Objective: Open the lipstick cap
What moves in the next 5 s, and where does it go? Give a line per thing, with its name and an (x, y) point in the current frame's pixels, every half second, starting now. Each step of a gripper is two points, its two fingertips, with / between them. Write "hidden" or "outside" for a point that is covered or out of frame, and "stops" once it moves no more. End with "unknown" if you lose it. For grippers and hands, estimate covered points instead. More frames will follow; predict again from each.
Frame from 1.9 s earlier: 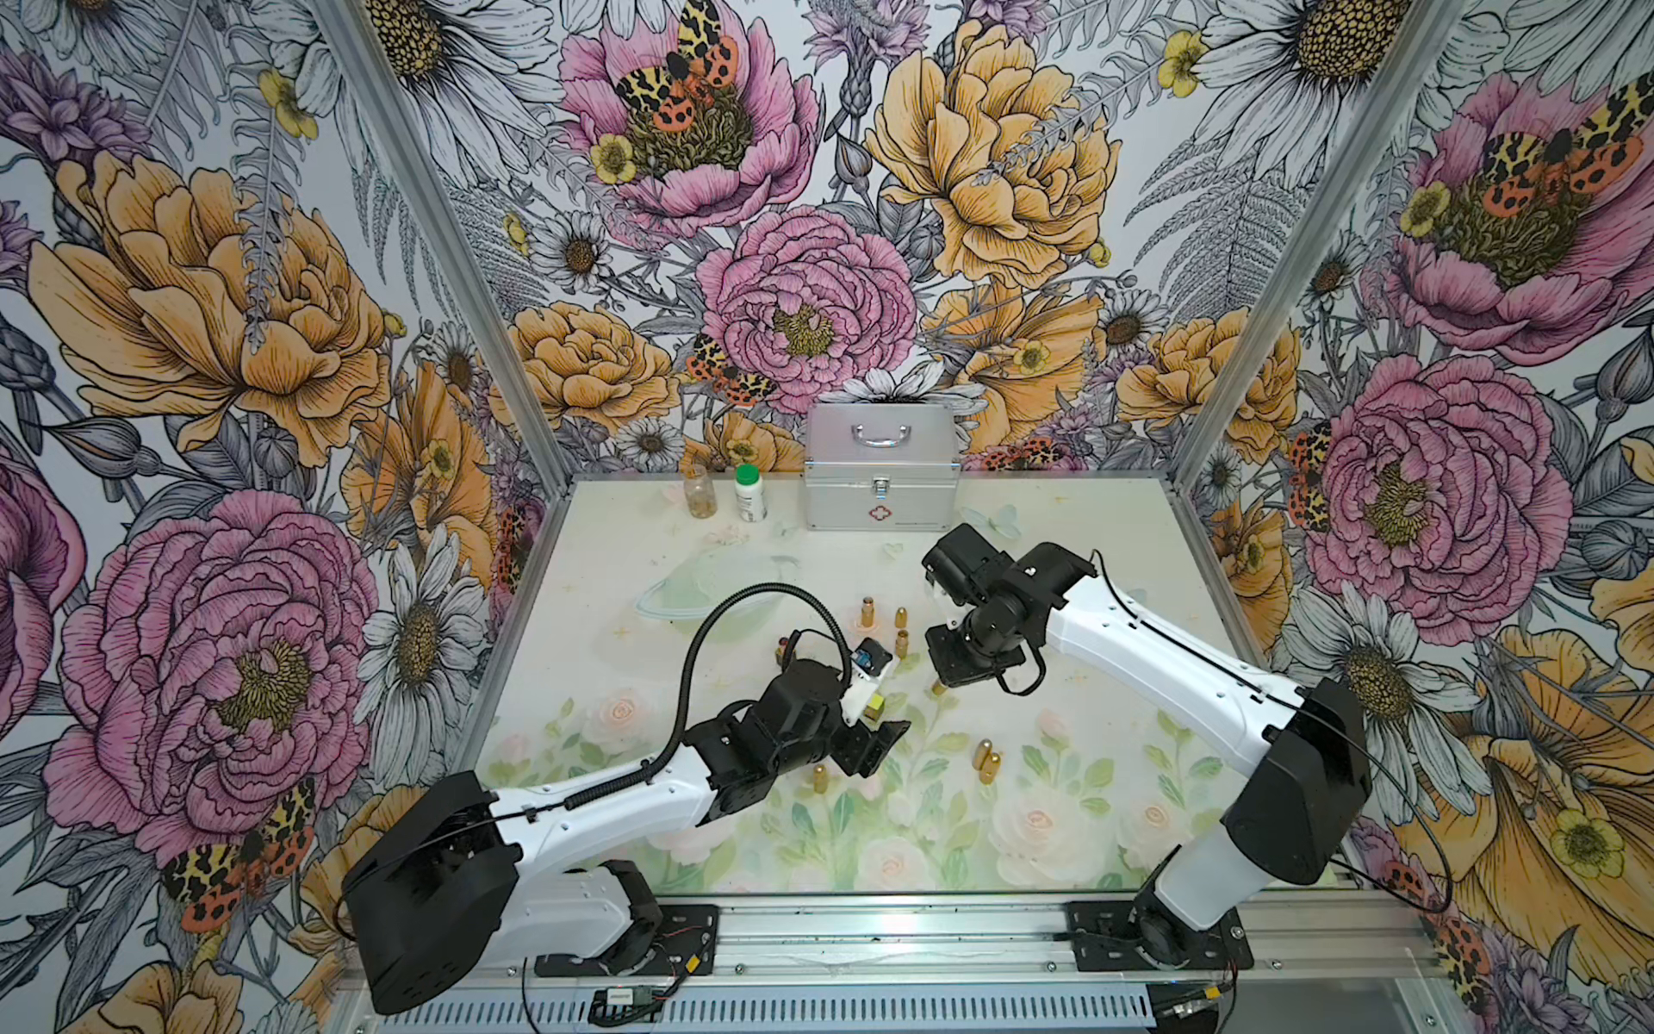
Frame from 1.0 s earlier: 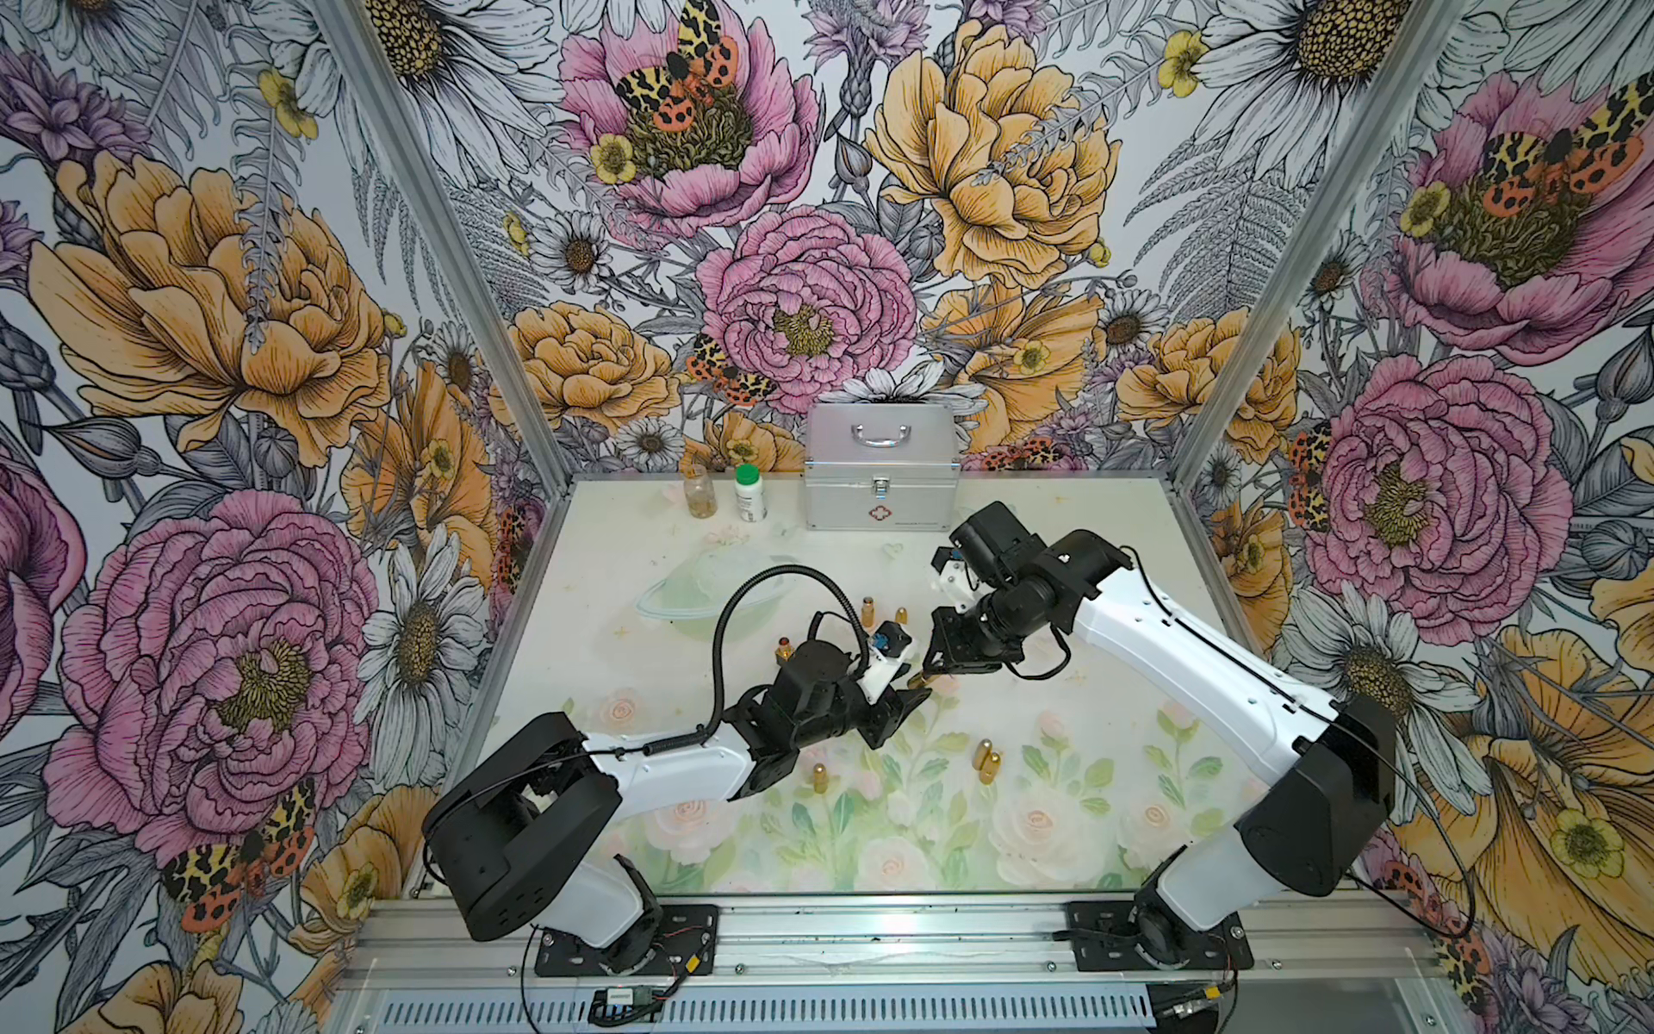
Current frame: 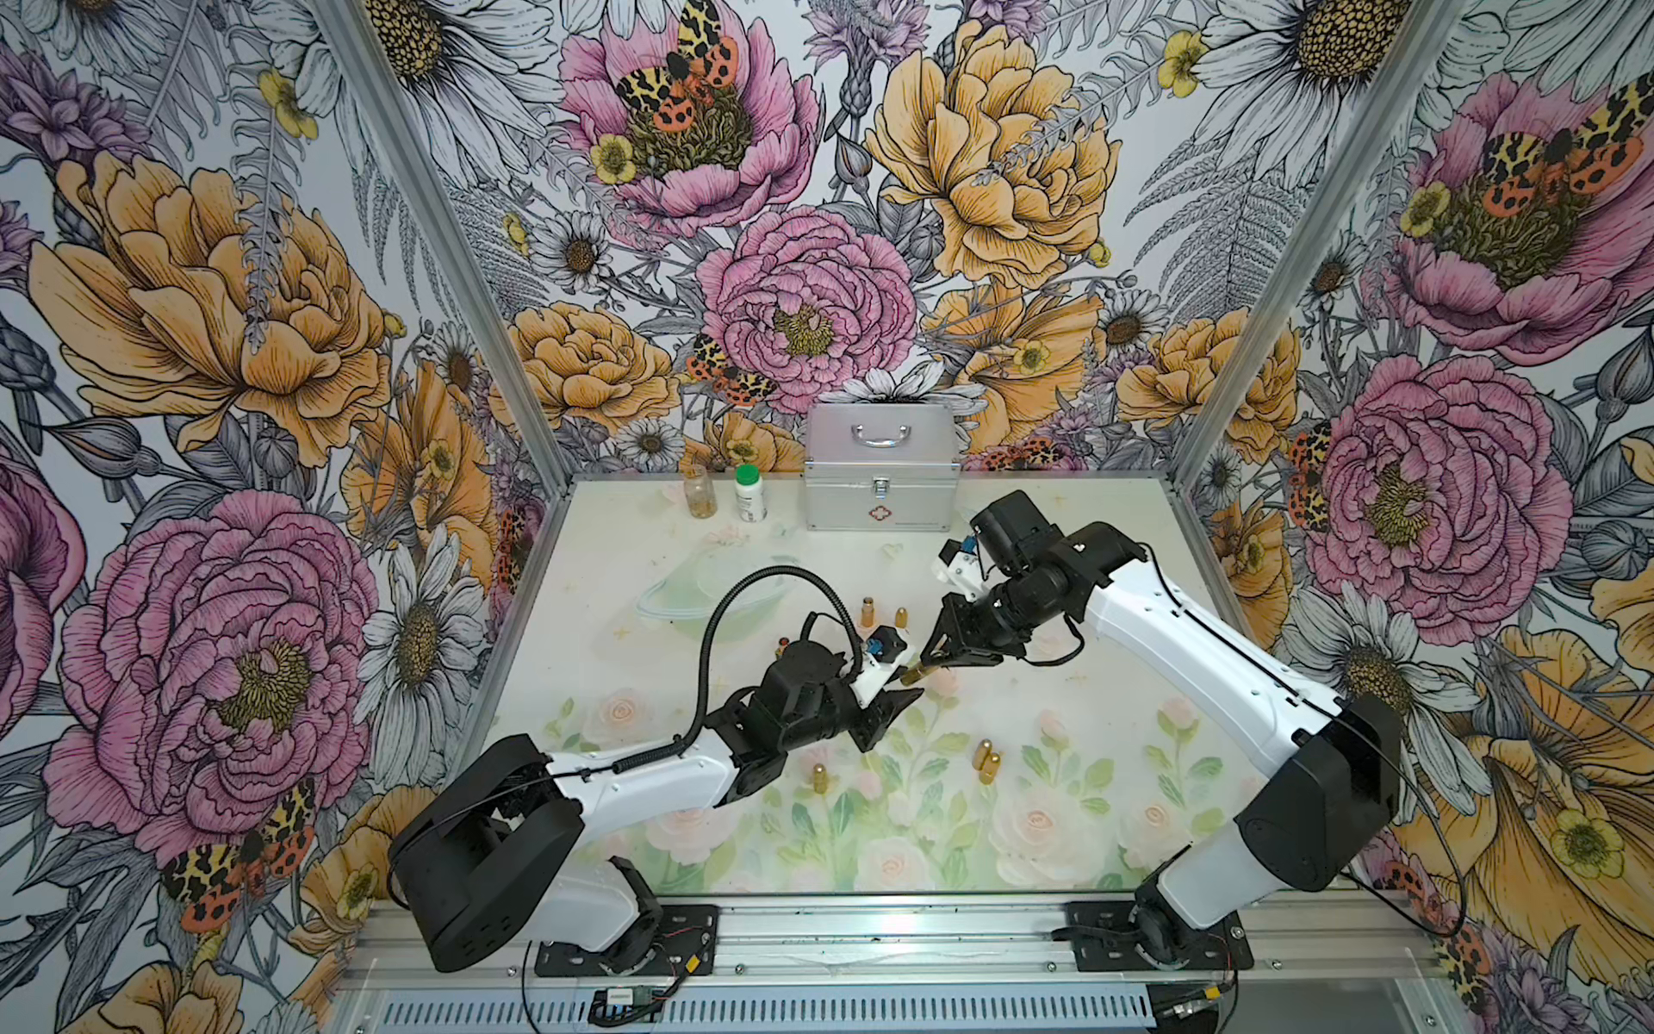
gold lipstick body: (912, 675) (911, 671) (910, 668) (910, 664) (908, 664) (890, 661) (869, 657) stops
robot's left gripper: (907, 672)/(921, 692) (915, 677)/(923, 689) (910, 678)/(918, 688) (911, 675)/(919, 686) (911, 673)/(919, 683) (897, 676)/(907, 686) (865, 673)/(876, 682) (847, 665)/(858, 673) stops
robot's right gripper: (924, 661)/(934, 663) (923, 660)/(933, 662) (916, 655)/(934, 658) (911, 656)/(925, 659) (911, 659)/(921, 661) (916, 637)/(925, 639) (952, 645)/(962, 647) (957, 666)/(968, 667) (947, 670)/(957, 670) stops

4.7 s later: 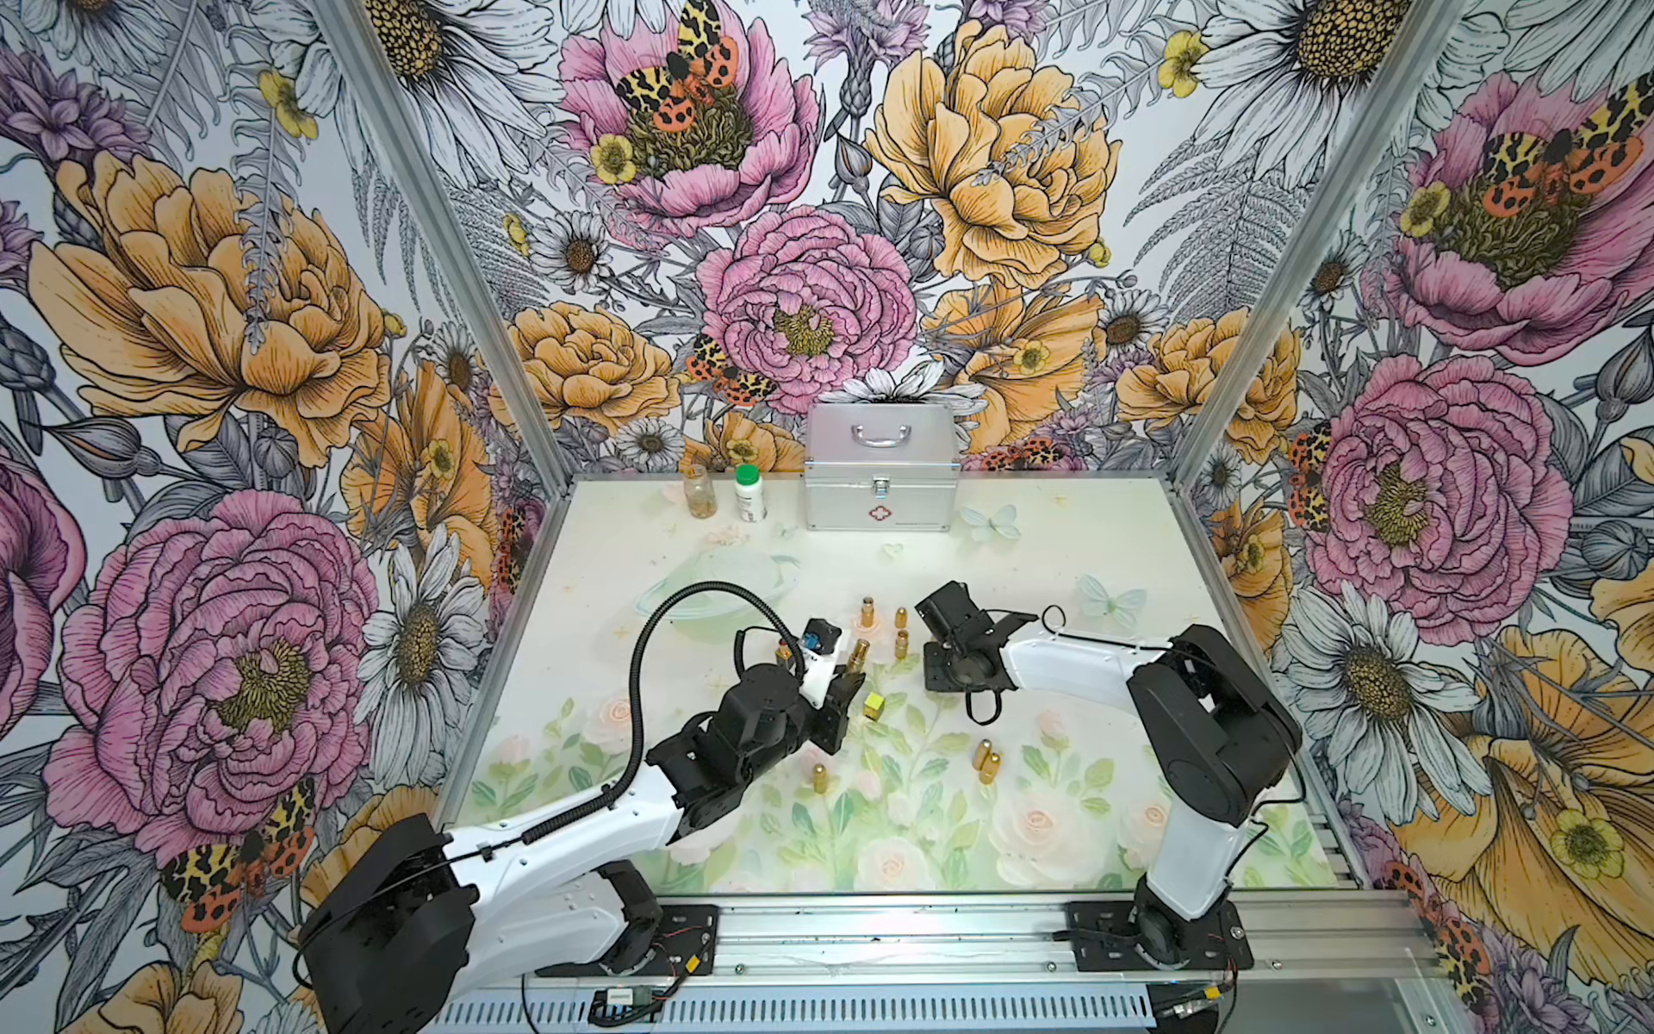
gold lipstick body: (858, 662) (871, 658) (884, 655) (897, 651) (905, 649) (907, 649) (907, 648) (917, 641) hidden hidden hidden
robot's left gripper: (851, 670)/(862, 677) (850, 668)/(862, 676) (872, 668)/(883, 676) (890, 668)/(900, 677) (903, 658)/(913, 669) (905, 658)/(914, 668) (902, 656)/(912, 666) (867, 644)/(914, 685) (805, 657)/(866, 683) stops
robot's right gripper: (940, 671)/(954, 671) (942, 672)/(961, 672) (935, 645)/(967, 645) (910, 653)/(938, 657) (896, 653)/(916, 656) (894, 652)/(908, 655) (895, 651)/(905, 653) (917, 631)/(928, 632) (916, 660)/(927, 659) stops

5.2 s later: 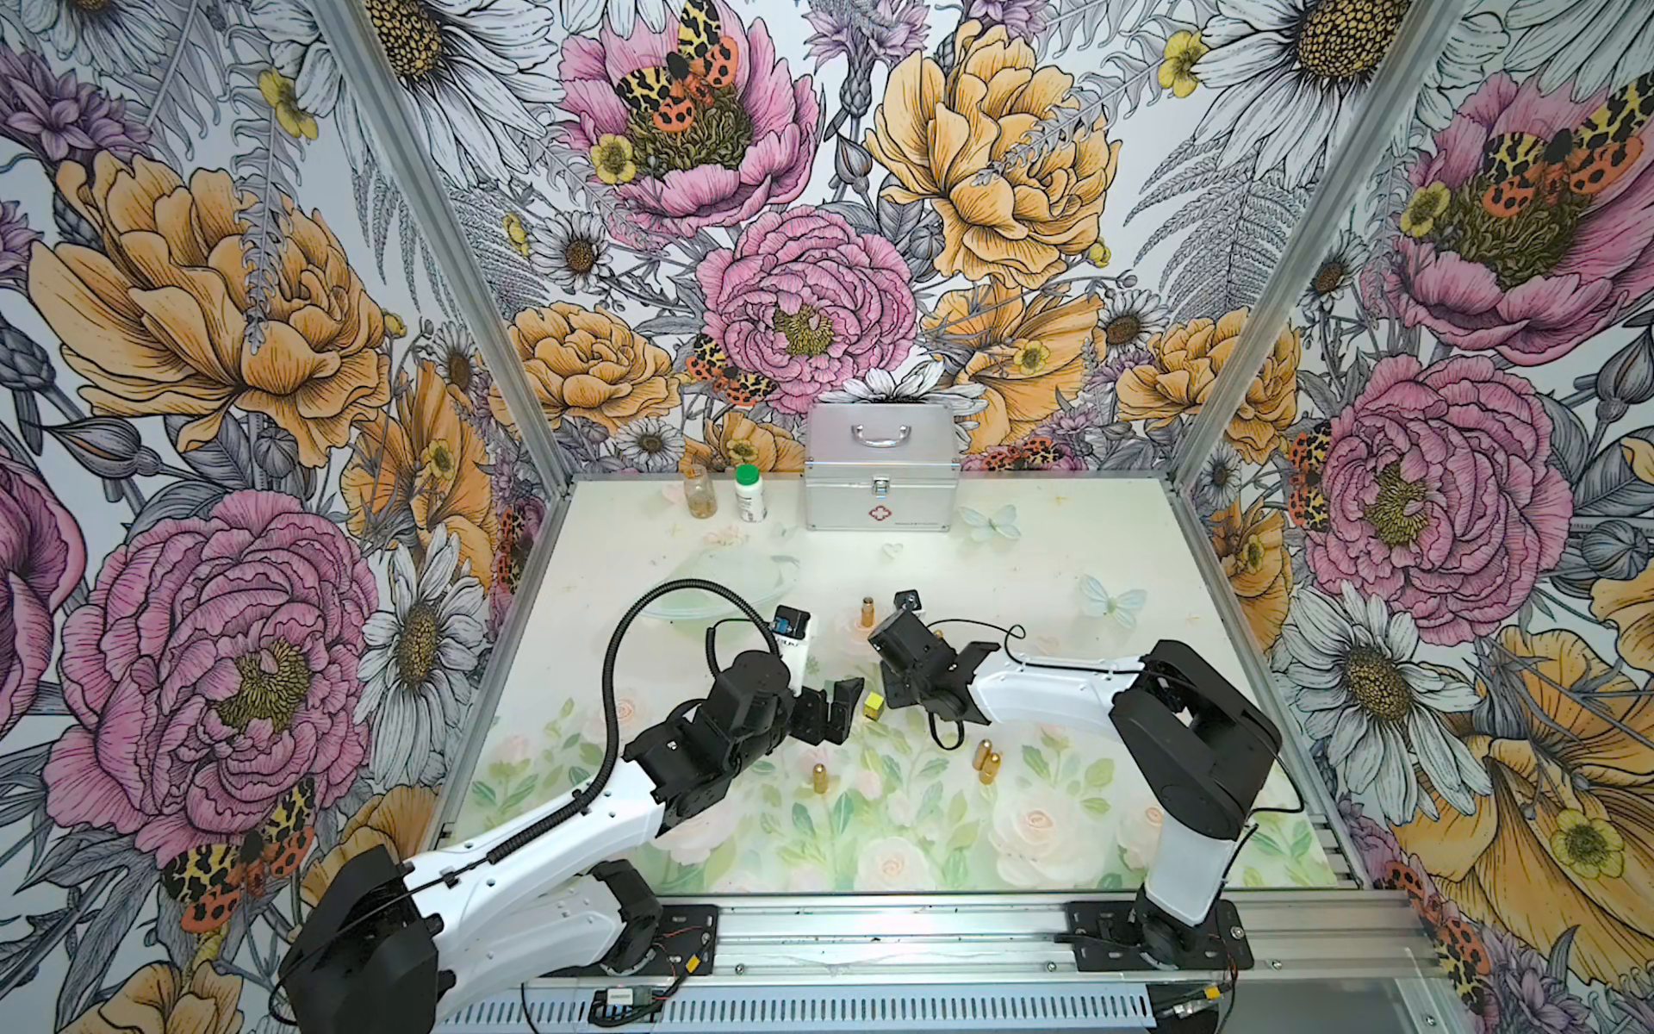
gold lipstick body: (982, 755) (982, 755) (982, 755) (982, 755) (982, 755) (982, 755) (982, 755) (982, 755) (969, 742) (946, 722) (934, 713)
gold lipstick cap: (985, 747) (985, 747) (985, 747) (985, 747) (985, 747) hidden hidden hidden hidden hidden (940, 705)
robot's left gripper: (798, 661)/(860, 683) (795, 663)/(858, 685) (797, 661)/(860, 687) (829, 695)/(889, 737) (836, 703)/(894, 748) (836, 705)/(895, 750) (836, 705)/(895, 750) (836, 704)/(894, 749) (834, 700)/(892, 745) (876, 707)/(911, 746) (913, 711)/(931, 735)
robot's right gripper: (901, 671)/(913, 668) (899, 675)/(918, 671) (912, 643)/(938, 638) (962, 715)/(990, 708) (968, 734)/(992, 727) (971, 745)/(991, 739) (973, 747)/(990, 742) (975, 748)/(988, 743) (964, 736)/(977, 732) (944, 706)/(956, 704) (942, 698)/(954, 697)

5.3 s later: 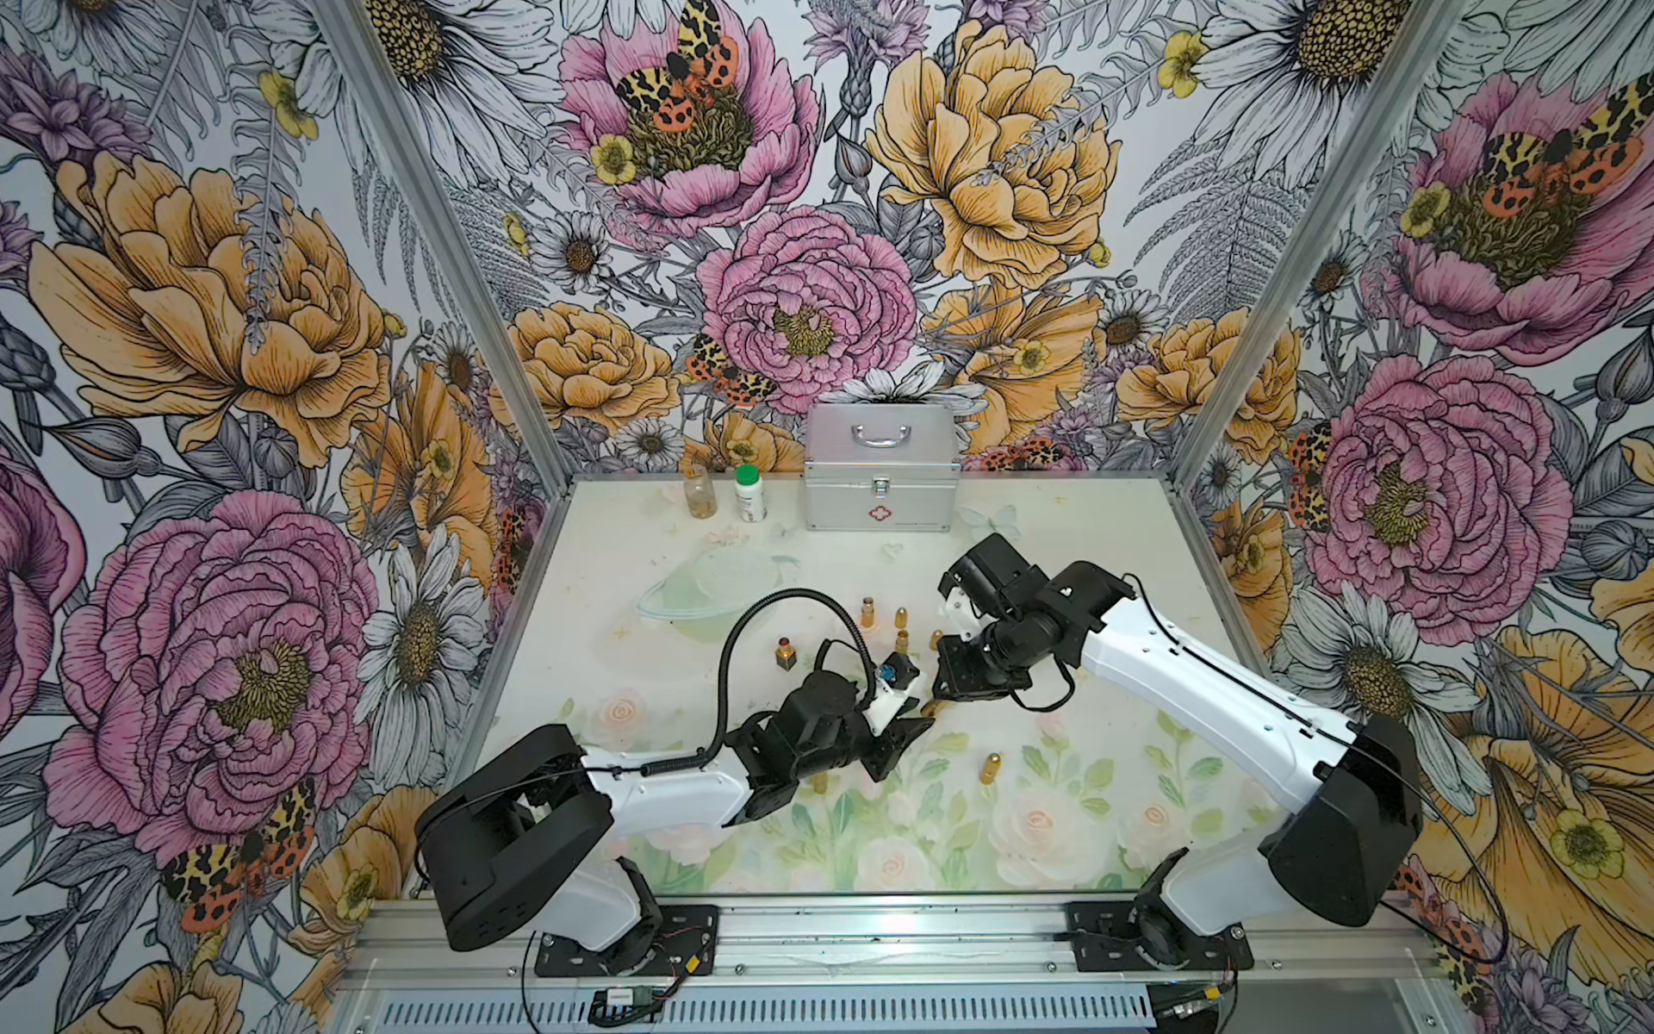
gold lipstick body: (928, 708) (926, 707) (925, 705) (923, 702) (920, 700) (918, 691) (916, 682) (899, 701) (889, 675) stops
gold lipstick cap: (936, 701) (934, 699) (933, 698) (931, 693) (928, 690) (926, 679) (925, 668) (948, 633) hidden hidden hidden
robot's left gripper: (918, 704)/(932, 722) (922, 706)/(932, 722) (924, 704)/(934, 719) (926, 705)/(934, 717) (921, 699)/(930, 711) (918, 693)/(927, 704) (915, 680)/(924, 691) (889, 706)/(898, 716) (881, 682)/(891, 693) stops
robot's right gripper: (937, 693)/(949, 691) (933, 690)/(944, 690) (932, 690)/(942, 690) (926, 685)/(942, 686) (921, 686)/(933, 687) (922, 677)/(932, 678) (923, 661)/(933, 662) (946, 630)/(956, 633) (989, 664)/(1000, 665) (973, 678)/(984, 679) (974, 682)/(986, 684)

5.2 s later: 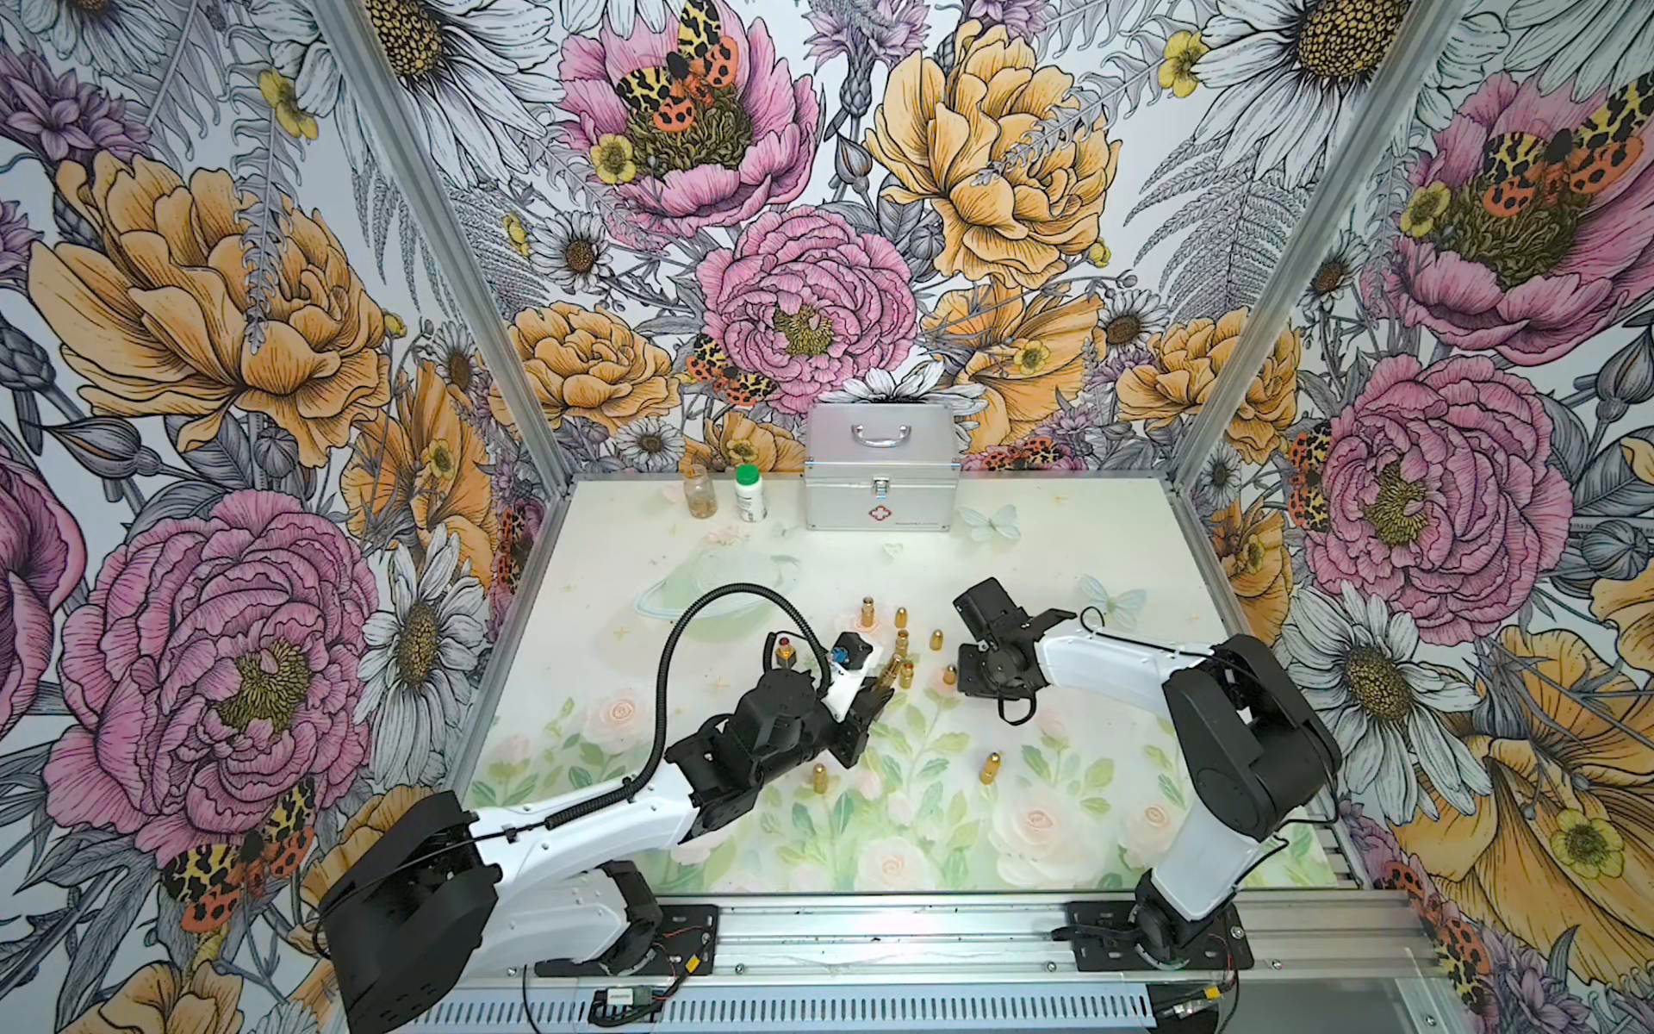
gold lipstick body: (889, 675) (889, 675) (894, 674) (902, 671) (902, 670) (906, 669) (914, 667) (917, 695) hidden hidden hidden
robot's left gripper: (880, 682)/(890, 692) (880, 682)/(890, 692) (885, 685)/(896, 695) (892, 681)/(902, 691) (896, 675)/(906, 685) (895, 677)/(905, 687) (886, 668)/(910, 692) (829, 675)/(886, 714) (811, 679)/(871, 711) stops
robot's right gripper: (970, 681)/(988, 683) (972, 677)/(995, 680) (953, 661)/(981, 665) (900, 669)/(923, 674) (892, 668)/(908, 673) (892, 671)/(902, 674) (906, 669)/(916, 671) (916, 682)/(928, 681) (915, 710)/(927, 709) stops

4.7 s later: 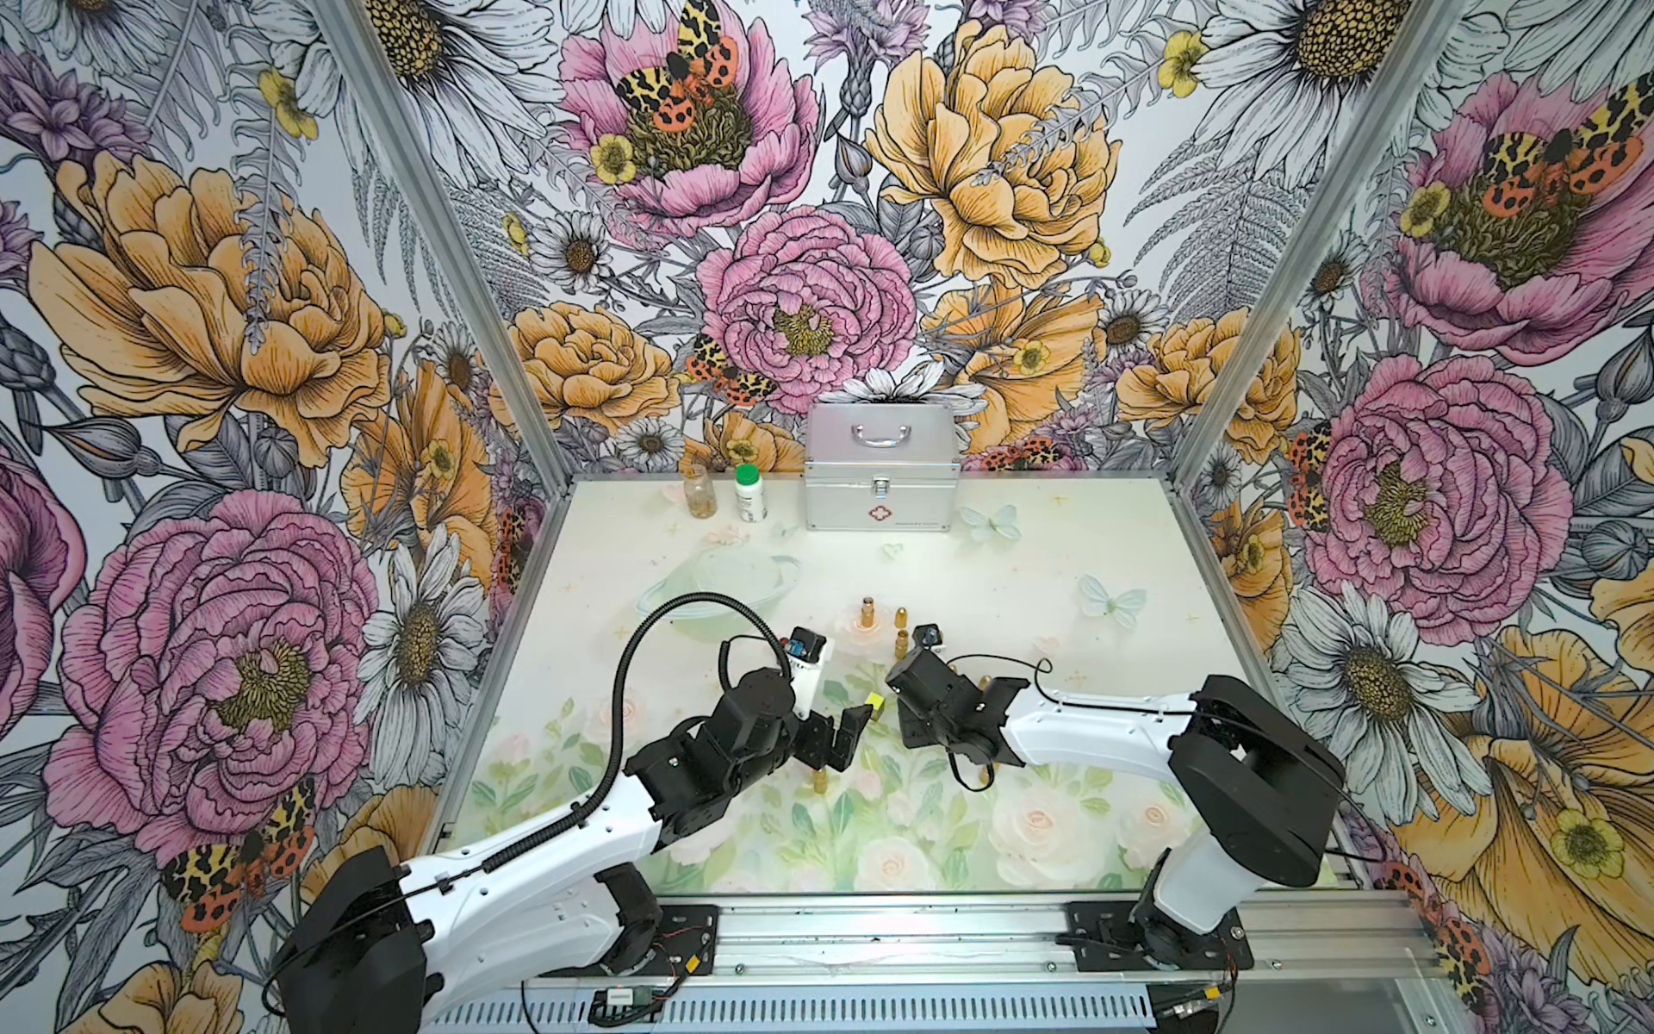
gold capped lipstick: (990, 768) (990, 768) (990, 768) (990, 768) (990, 768) hidden hidden hidden hidden (951, 723) (938, 721)
robot's left gripper: (809, 678)/(869, 709) (808, 677)/(868, 709) (805, 675)/(866, 707) (800, 677)/(861, 710) (837, 709)/(895, 758) (835, 709)/(894, 757) (835, 709)/(894, 756) (836, 708)/(896, 754) (856, 699)/(907, 749) (901, 718)/(923, 753) (933, 717)/(944, 736)
robot's right gripper: (913, 710)/(925, 708) (911, 712)/(927, 709) (914, 709)/(937, 705) (926, 672)/(959, 668) (966, 727)/(1006, 723) (963, 764)/(997, 764) (975, 769)/(997, 768) (980, 767)/(994, 766) (964, 731)/(977, 731) (952, 718)/(964, 719) (938, 714)/(949, 716)

